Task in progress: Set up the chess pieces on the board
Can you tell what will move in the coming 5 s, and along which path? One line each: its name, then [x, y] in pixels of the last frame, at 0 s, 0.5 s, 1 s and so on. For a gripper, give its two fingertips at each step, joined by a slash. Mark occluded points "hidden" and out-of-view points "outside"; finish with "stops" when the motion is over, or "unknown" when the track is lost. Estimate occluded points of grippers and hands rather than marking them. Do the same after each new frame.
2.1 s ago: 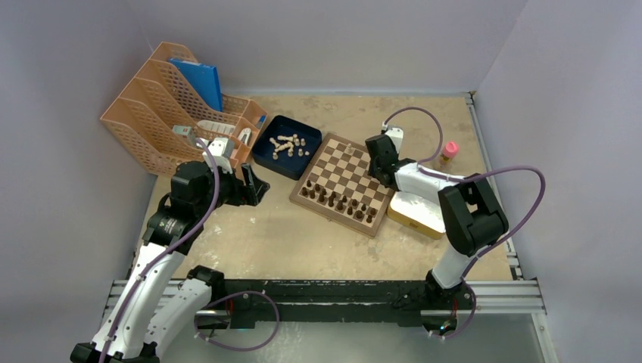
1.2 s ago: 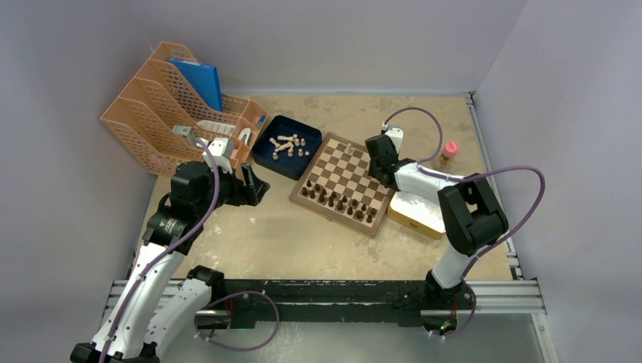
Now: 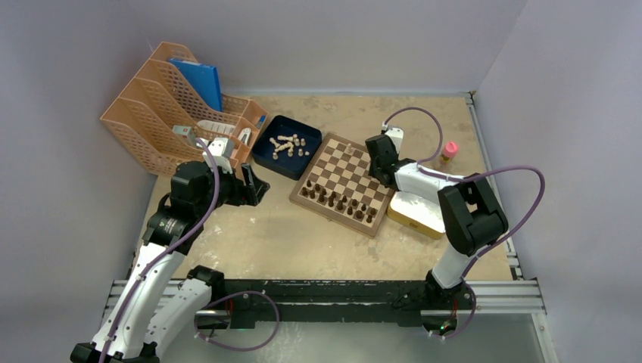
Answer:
robot's right gripper: [377, 168]/[384, 170] [376, 169]/[384, 171] [377, 152]/[387, 154] [324, 128]/[333, 127] [293, 138]/[300, 136] [295, 147]/[301, 145] [295, 148]/[301, 145] [297, 151]/[301, 149] [297, 147]/[299, 146] [300, 132]/[302, 131] [334, 148]/[336, 148]

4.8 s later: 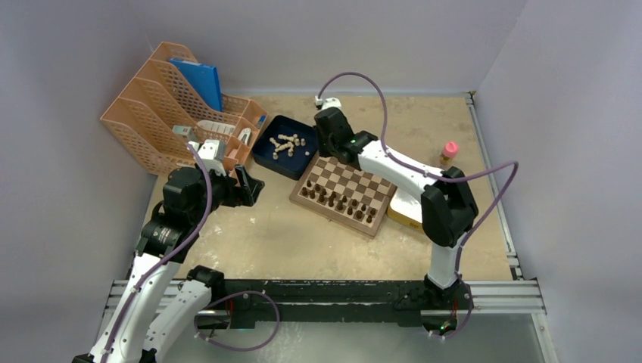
robot's right gripper: [324, 145]/[326, 145] [342, 148]/[344, 148] [344, 153]/[347, 153] [344, 153]/[347, 153] [345, 155]/[347, 155] [346, 154]/[349, 154] [346, 153]/[349, 153] [345, 155]/[352, 155] [346, 159]/[352, 159] stops

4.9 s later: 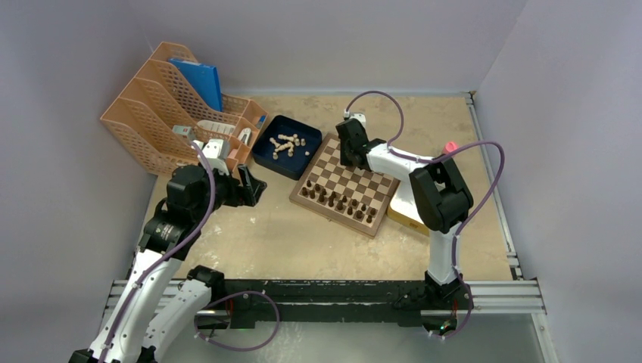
robot's right gripper: [345, 159]/[349, 159] [344, 158]/[348, 158] [343, 158]/[350, 158] [337, 137]/[345, 137] [294, 132]/[300, 130] [298, 140]/[304, 136] stops

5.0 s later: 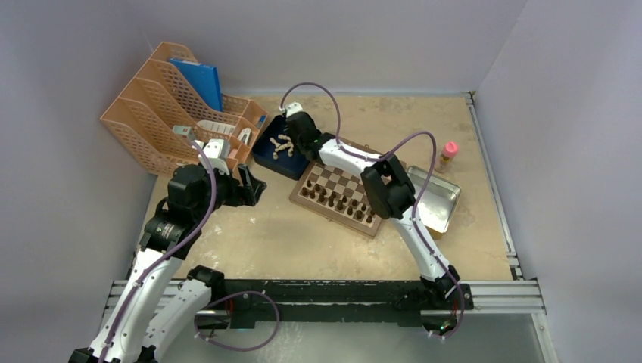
robot's right gripper: [300, 142]/[303, 140] [301, 140]/[303, 139] [300, 133]/[302, 133] [316, 140]/[318, 140] [343, 163]/[345, 163] [362, 164]/[365, 164] [368, 164]/[370, 164] stops

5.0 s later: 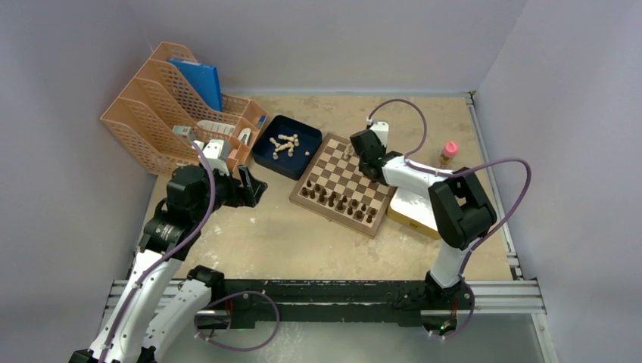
robot's right gripper: [369, 163]/[375, 164] [358, 134]/[365, 135] [296, 120]/[303, 119] [292, 136]/[299, 134] [289, 132]/[296, 130] [289, 132]/[296, 130] [292, 134]/[296, 133] [294, 132]/[297, 131] [299, 118]/[302, 117] [342, 133]/[345, 133] [392, 145]/[395, 146]

